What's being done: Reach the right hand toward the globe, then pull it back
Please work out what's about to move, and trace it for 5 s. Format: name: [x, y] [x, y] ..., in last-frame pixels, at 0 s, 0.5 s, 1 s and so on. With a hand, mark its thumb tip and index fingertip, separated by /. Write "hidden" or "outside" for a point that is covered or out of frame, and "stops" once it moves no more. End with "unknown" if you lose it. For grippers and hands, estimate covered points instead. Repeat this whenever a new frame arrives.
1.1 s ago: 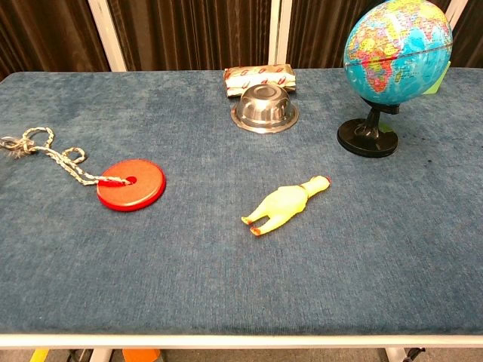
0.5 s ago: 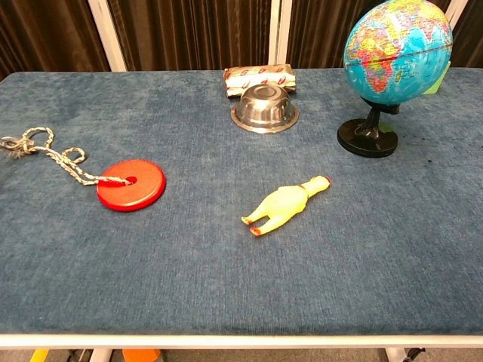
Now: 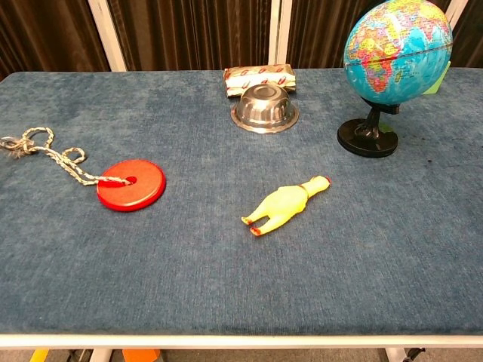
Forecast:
right robot hand: outside [420, 118]/[388, 31] [451, 110]/[429, 26] outside [451, 127]/[425, 37] [433, 137]/[403, 51] outside [469, 125]/[452, 37] [442, 136]/[414, 48] outside outside

